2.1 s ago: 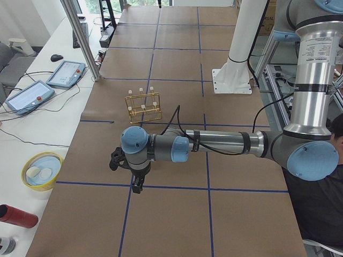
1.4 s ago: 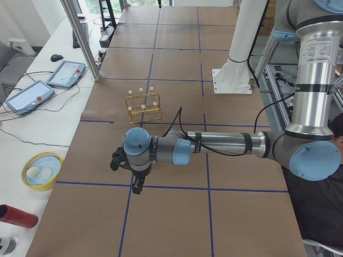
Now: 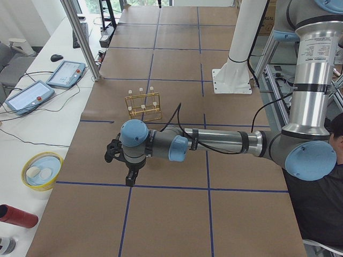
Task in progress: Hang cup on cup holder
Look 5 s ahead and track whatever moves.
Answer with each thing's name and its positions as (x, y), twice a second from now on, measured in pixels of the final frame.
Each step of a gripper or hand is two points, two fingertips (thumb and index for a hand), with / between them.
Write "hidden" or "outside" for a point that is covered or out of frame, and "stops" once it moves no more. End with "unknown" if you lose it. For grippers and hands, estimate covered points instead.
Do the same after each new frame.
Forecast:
robot's left gripper: (133, 182)/(140, 163) (127, 174)/(134, 156) (126, 157)/(132, 141) (124, 143)/(129, 128) (124, 131)/(129, 117) (135, 131)/(137, 117) (143, 138)/(144, 123) (144, 146)/(144, 131) (144, 149)/(144, 134) (143, 153)/(144, 139) (144, 152)/(145, 138)

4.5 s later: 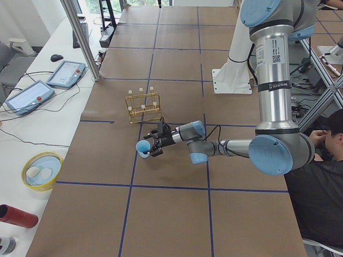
light blue cup: (143, 149) (143, 149) (143, 149) (143, 149) (143, 149) (143, 149) (143, 149) (141, 149) (141, 149) (141, 147) (140, 140)
human hand on the left: (325, 137)/(327, 132) (326, 138)/(328, 133) (327, 138)/(329, 133) (327, 138)/(329, 133) (326, 138)/(329, 133) (327, 138)/(330, 134) (326, 141)/(329, 138) (322, 150)/(325, 149) (305, 147)/(304, 144) (294, 146)/(291, 142) (300, 153)/(302, 152)
robot's left gripper: (144, 153)/(144, 139) (144, 152)/(145, 138) (145, 153)/(146, 139) (146, 154)/(146, 141) (147, 157)/(147, 144) (146, 157)/(147, 144) (141, 156)/(142, 143) (139, 159)/(140, 146) (140, 159)/(141, 146) (139, 157)/(140, 147) (138, 150)/(139, 141)

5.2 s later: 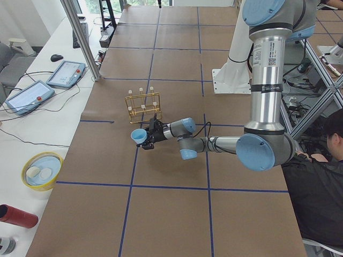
light blue cup: (139, 137) (139, 127) (139, 118) (139, 109) (140, 104) (144, 102) (150, 100) (153, 101) (154, 103) stops
robot's left gripper: (137, 145)/(139, 136) (136, 133)/(139, 125) (134, 122)/(138, 117) (132, 113)/(138, 113) (131, 107)/(136, 113) (136, 98)/(139, 108) (142, 95)/(144, 107) (148, 96)/(150, 108) (149, 99)/(150, 111) stops

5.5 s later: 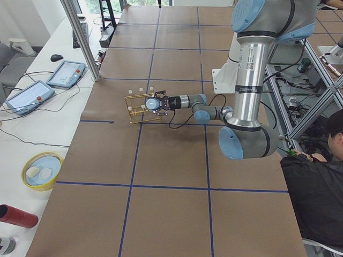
human hand on the left: (307, 157)/(312, 160) (310, 155)/(315, 157) (313, 154)/(318, 153) (317, 151)/(321, 149) (327, 143)/(328, 138) outside outside outside outside outside outside
robot's left gripper: (147, 99)/(148, 110) (149, 99)/(149, 110) (150, 100)/(150, 111) (151, 98)/(152, 112) (151, 97)/(152, 112) (152, 97)/(153, 112) (154, 99)/(154, 115) (156, 104)/(154, 115) (155, 110)/(156, 111) (153, 109)/(158, 105) (146, 113)/(154, 106)

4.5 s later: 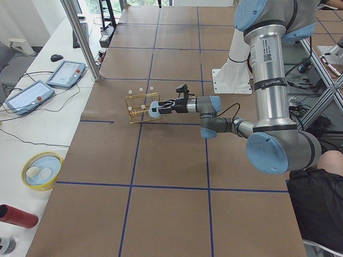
robot's left gripper: (152, 110)/(158, 105) (145, 114)/(154, 106) (144, 133)/(154, 123) (151, 158)/(157, 144) (151, 173)/(157, 157) (147, 183)/(155, 166) (150, 184)/(157, 166) (150, 180)/(155, 161) (153, 177)/(156, 158) (153, 178)/(156, 158) (150, 191)/(153, 172)

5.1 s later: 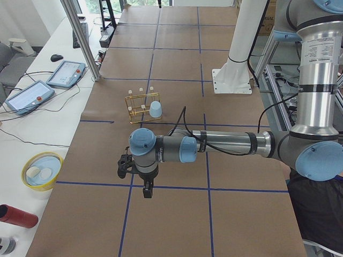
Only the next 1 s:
robot's left gripper: (150, 194)/(153, 174) (142, 189)/(146, 170) (138, 186)/(143, 167)

